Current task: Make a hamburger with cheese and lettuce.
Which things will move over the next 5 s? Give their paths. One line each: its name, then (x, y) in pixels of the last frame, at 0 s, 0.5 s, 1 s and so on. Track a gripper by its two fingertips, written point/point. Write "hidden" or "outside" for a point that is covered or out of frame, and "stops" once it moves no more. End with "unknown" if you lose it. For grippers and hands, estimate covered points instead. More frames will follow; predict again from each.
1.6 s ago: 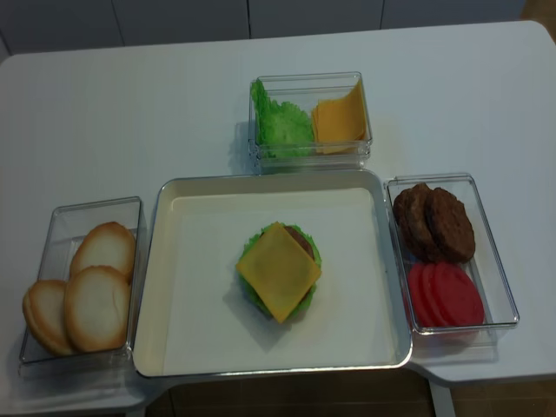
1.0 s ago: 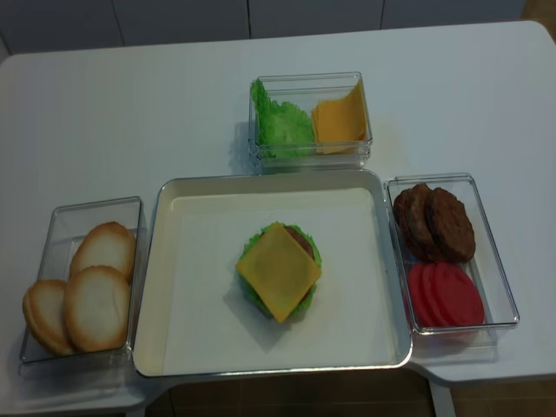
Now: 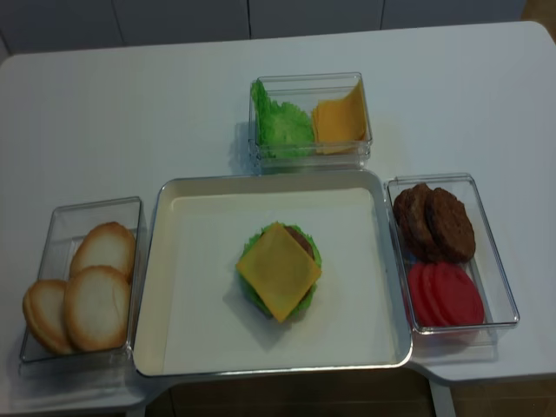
sesame top bun: (53, 318) (53, 318) (53, 318) (54, 317) (56, 314) (57, 313) (58, 312) (60, 310) (61, 309) (57, 295) (31, 255)
black robot gripper: outside outside (51, 314)/(22, 324) (59, 307)/(30, 316) (63, 303)/(33, 311) (61, 301)/(33, 310) (55, 305)/(34, 309) (53, 306)/(35, 309) (52, 307)/(36, 309) (46, 292)/(31, 294) (12, 251)/(7, 253)

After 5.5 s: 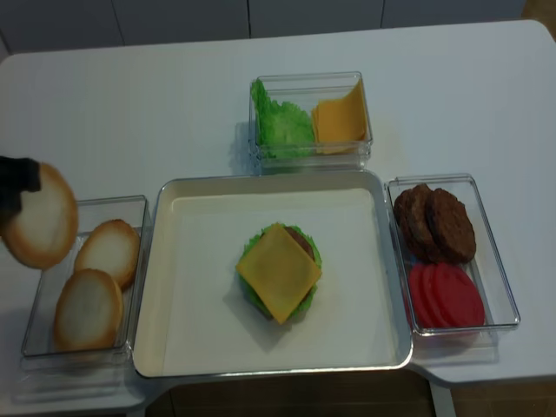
sesame top bun: (38, 215) (111, 212) (174, 224) hidden hidden (272, 229) (275, 232) (276, 236) (277, 240) stops
black robot gripper: (17, 212)/(4, 215) (90, 216)/(76, 217) (170, 235)/(156, 231) (240, 243)/(229, 234) (257, 243)/(249, 234) (268, 244)/(260, 237) (270, 248)/(263, 241) (272, 252)/(265, 245) (274, 256)/(267, 250) stops

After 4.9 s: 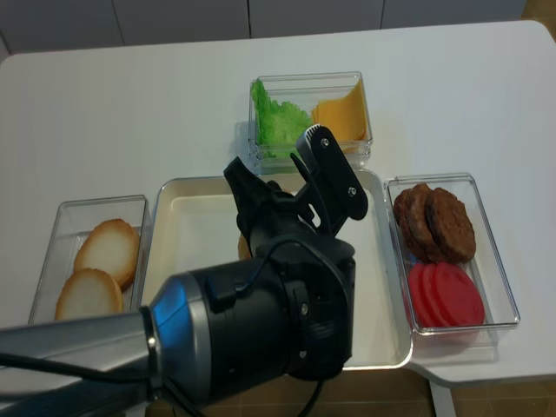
sesame top bun: (275, 241) (279, 242) (283, 242) (284, 246) (285, 249) (286, 252) stops
black robot gripper: (274, 257)/(267, 250) (278, 259)/(271, 252) (281, 261)/(275, 254) (282, 263)/(275, 256) (283, 266)/(276, 260) (285, 268)/(278, 263) (287, 270)/(280, 265) (288, 271)/(281, 266) (289, 273)/(282, 267) (290, 273)/(279, 266) (290, 273)/(275, 263)

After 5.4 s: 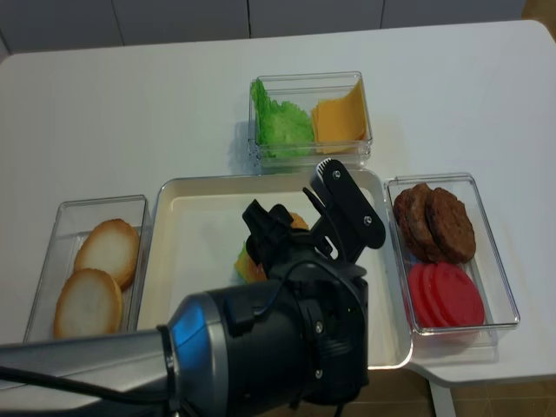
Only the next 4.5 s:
black robot gripper: (290, 273)/(271, 262) (303, 272)/(274, 256) (303, 257)/(275, 228) (256, 208)/(222, 170) (168, 135)/(120, 119) (70, 133)/(36, 127) (4, 186)/(0, 178) outside outside outside

